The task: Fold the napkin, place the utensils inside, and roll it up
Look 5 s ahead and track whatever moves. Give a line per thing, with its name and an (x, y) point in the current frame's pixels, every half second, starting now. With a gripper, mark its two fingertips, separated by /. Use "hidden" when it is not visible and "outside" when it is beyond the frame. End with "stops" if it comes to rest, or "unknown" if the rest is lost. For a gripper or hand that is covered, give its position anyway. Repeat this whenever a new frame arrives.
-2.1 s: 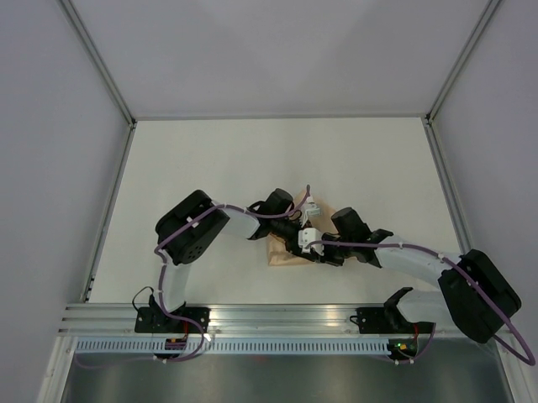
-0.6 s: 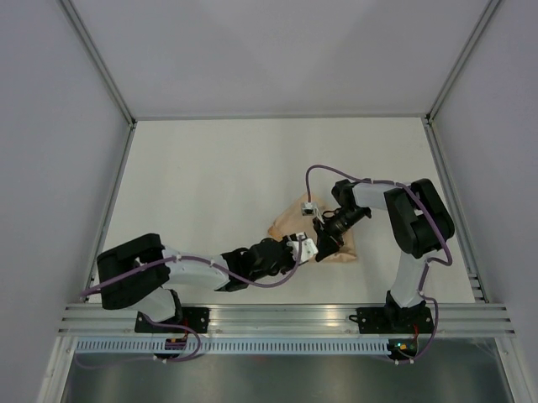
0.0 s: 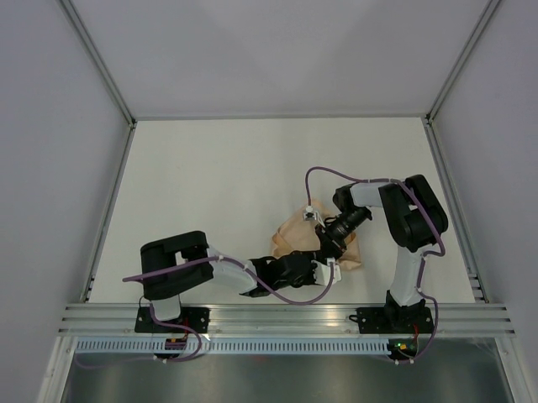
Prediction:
robot's left gripper: (316, 255)/(318, 269) (321, 263)/(322, 268) (322, 262)/(323, 267) (318, 261)/(319, 265) (317, 260)/(317, 262) (315, 260)/(316, 262) (314, 258)/(315, 260) (308, 245)/(311, 250) (282, 222)/(288, 229) (290, 238)/(297, 251) (302, 242)/(309, 267)
robot's right gripper: (320, 267)/(320, 265) (322, 267)/(322, 266) (325, 269)/(324, 261) (330, 242)/(333, 226) (333, 262)/(336, 241) (319, 268)/(320, 248) (317, 261)/(317, 255) (317, 261)/(317, 255) (316, 257)/(316, 252) stops

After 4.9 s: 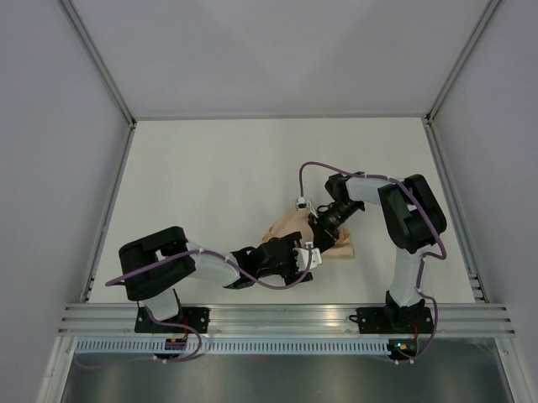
robot's left gripper: (301, 244)/(308, 269) (311, 247)/(314, 259) (315, 257)/(315, 257) (316, 258)/(316, 258) (311, 256)/(311, 256) (311, 254)/(311, 254) (312, 256)/(312, 256) (310, 255)/(310, 255) (299, 239)/(303, 246) (278, 226)/(287, 236) (294, 244)/(301, 260)
robot's right gripper: (314, 255)/(314, 253) (316, 258)/(316, 256) (317, 258)/(317, 256) (319, 258)/(319, 253) (323, 247)/(324, 238) (322, 260)/(323, 246) (314, 261)/(314, 247) (312, 256)/(312, 251) stops

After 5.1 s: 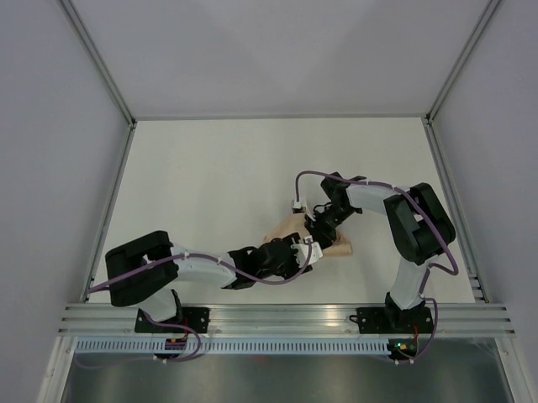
robot's left gripper: (297, 245)/(304, 262) (306, 241)/(311, 257) (310, 251)/(310, 251) (312, 251)/(312, 251) (311, 250)/(311, 250) (314, 249)/(314, 249) (313, 250)/(313, 250) (309, 246)/(312, 252) (289, 229)/(295, 237) (288, 226)/(297, 240) (301, 239)/(306, 257)
robot's right gripper: (311, 253)/(311, 250) (311, 252)/(311, 250) (312, 252)/(312, 249) (320, 252)/(321, 241) (327, 244)/(331, 227) (320, 264)/(321, 244) (315, 254)/(316, 240) (315, 251)/(315, 245) (316, 249)/(317, 243) (314, 243)/(314, 238) (314, 243)/(314, 239)

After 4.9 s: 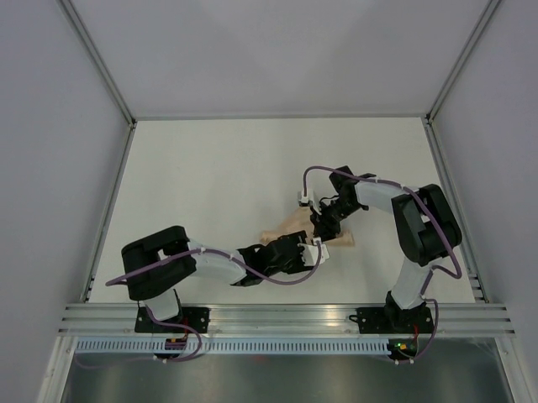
peach cloth napkin: (307, 231) (307, 230) (309, 232) (312, 235) (315, 240) (313, 242) stops
robot's left gripper: (300, 239)/(306, 256) (307, 233)/(311, 250) (313, 244)/(313, 246) (317, 247)/(317, 247) (315, 250)/(315, 250) (316, 249)/(316, 249) (315, 253)/(315, 253) (312, 252)/(313, 255) (304, 238)/(309, 246) (279, 225)/(288, 234) (297, 236)/(306, 255)
robot's right gripper: (314, 243)/(314, 238) (315, 244)/(315, 240) (319, 247)/(318, 243) (322, 251)/(323, 239) (340, 231)/(346, 216) (332, 253)/(336, 230) (319, 259)/(321, 237) (317, 253)/(317, 248) (318, 253)/(318, 248) (319, 249)/(319, 245) (316, 248)/(316, 245)

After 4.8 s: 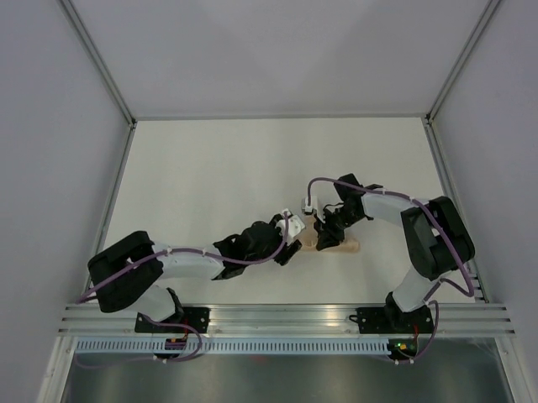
robot's left gripper: (288, 231)/(299, 247) (303, 236)/(309, 256) (314, 247)/(315, 254) (318, 254)/(318, 254) (316, 252)/(316, 252) (319, 250)/(319, 250) (317, 256)/(317, 256) (313, 251)/(318, 255) (294, 231)/(301, 236) (274, 229)/(284, 238) (303, 243)/(309, 260)
robot's right gripper: (317, 248)/(317, 244) (316, 253)/(316, 250) (320, 254)/(319, 252) (323, 256)/(323, 247) (338, 231)/(342, 217) (333, 256)/(336, 236) (321, 259)/(322, 241) (319, 254)/(319, 248) (315, 251)/(315, 245) stops

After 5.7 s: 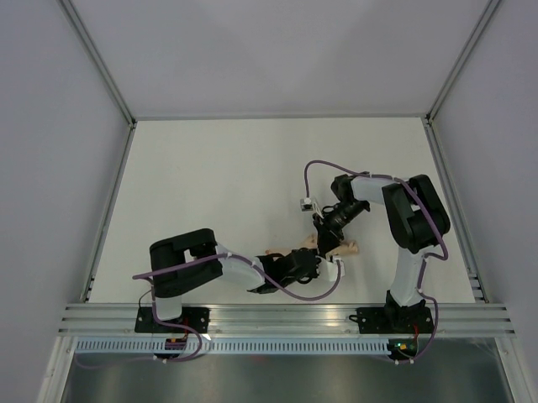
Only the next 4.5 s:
peach cloth napkin: (313, 249) (314, 246) (314, 247) (314, 246) (312, 250) (310, 250) (306, 245) (301, 234) (297, 221) (293, 216)
robot's left gripper: (314, 253)/(314, 253) (316, 252)/(316, 252) (315, 250)/(315, 250) (317, 249)/(317, 249) (314, 254)/(314, 254) (312, 251)/(314, 255) (296, 212)/(302, 218) (262, 204)/(273, 206) (260, 224)/(272, 223) (272, 213)/(283, 210)
robot's right gripper: (317, 255)/(317, 252) (323, 250)/(324, 238) (337, 229)/(343, 214) (332, 249)/(336, 228) (322, 258)/(323, 237) (318, 252)/(318, 246) (315, 250)/(316, 244) (308, 238)/(309, 233) (299, 225)/(301, 220) (291, 219)/(294, 216)

